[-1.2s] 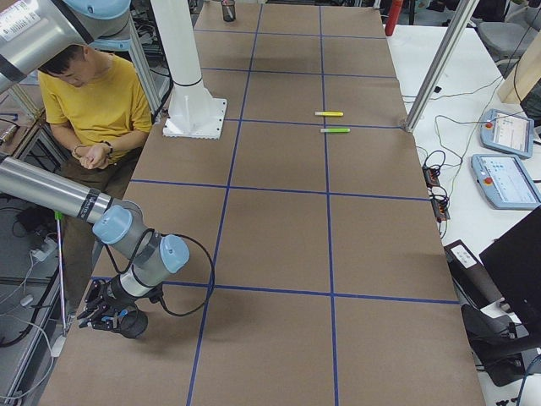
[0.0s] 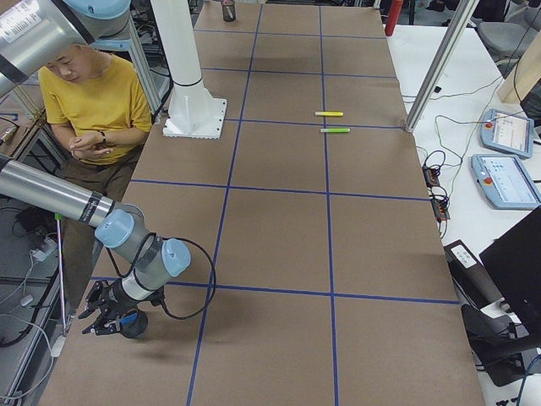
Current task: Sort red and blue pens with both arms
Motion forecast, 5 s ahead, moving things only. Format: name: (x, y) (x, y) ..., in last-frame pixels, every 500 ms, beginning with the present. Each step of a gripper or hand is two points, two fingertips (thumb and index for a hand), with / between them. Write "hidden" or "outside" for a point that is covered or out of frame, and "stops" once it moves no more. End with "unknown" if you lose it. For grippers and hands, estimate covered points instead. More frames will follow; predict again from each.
green-handled metal rod: (61, 272) (61, 272) (60, 272) (58, 271) (57, 271) (61, 271) (63, 271) (59, 266) (56, 253) (68, 240) (80, 226)
robot gripper: (79, 317)/(83, 332) (83, 309)/(92, 337) (101, 302)/(114, 335) (143, 294)/(161, 323) (186, 283)/(208, 308) (235, 259)/(258, 279) (274, 237)/(296, 256) (297, 225)/(313, 247) (303, 234)/(312, 257) (296, 263)/(301, 282) (289, 292)/(290, 307)
hand on the left: (95, 145)/(111, 150) (95, 145)/(111, 150) (95, 145)/(112, 150) outside outside outside outside outside (52, 210)/(47, 217) (65, 196)/(62, 203) (78, 181)/(76, 189)
hand on the right: (78, 140)/(69, 147) (77, 140)/(68, 147) (77, 142)/(69, 148) (79, 147)/(71, 153) (80, 151)/(74, 156) outside outside outside outside outside (96, 182)/(97, 191)

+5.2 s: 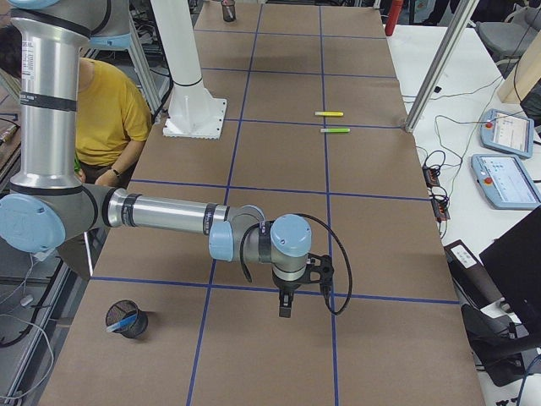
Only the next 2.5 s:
green-handled metal rod: (85, 220) (92, 177) (94, 171) stops
robot gripper: (286, 304)/(285, 317) (267, 311)/(266, 324) (262, 310)/(261, 323) (259, 308)/(257, 321) (260, 304)/(258, 317) (261, 301)/(260, 313)
hand on the left: (83, 175)/(82, 183) (87, 166)/(92, 176) (90, 163)/(94, 174) (93, 162)/(96, 172) (92, 161)/(92, 171) (92, 160)/(89, 171)
hand on the right: (96, 182)/(97, 191) (107, 182)/(110, 193) (106, 181)/(112, 192) (104, 181)/(112, 190) (97, 178)/(107, 188) (90, 174)/(102, 186)

